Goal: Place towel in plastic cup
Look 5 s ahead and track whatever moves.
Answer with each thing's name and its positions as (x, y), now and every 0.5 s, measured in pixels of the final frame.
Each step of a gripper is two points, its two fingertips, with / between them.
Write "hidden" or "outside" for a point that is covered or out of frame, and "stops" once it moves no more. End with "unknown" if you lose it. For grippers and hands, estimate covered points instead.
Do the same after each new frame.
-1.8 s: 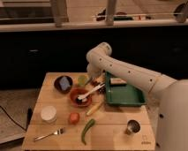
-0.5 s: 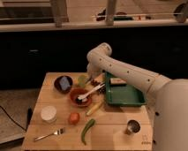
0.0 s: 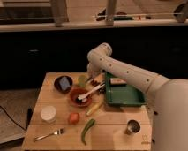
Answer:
small gray-blue towel: (90, 79) (89, 78) (86, 78) (84, 77) (81, 76) (80, 77) (81, 78) (82, 79) stops
robot's right gripper: (92, 78)/(91, 78) (92, 78)/(91, 77) (91, 77)/(90, 77) (87, 76)/(86, 76) (84, 76)/(83, 75) (83, 77)/(81, 76) (88, 80)/(76, 75) (90, 81)/(74, 75) stops

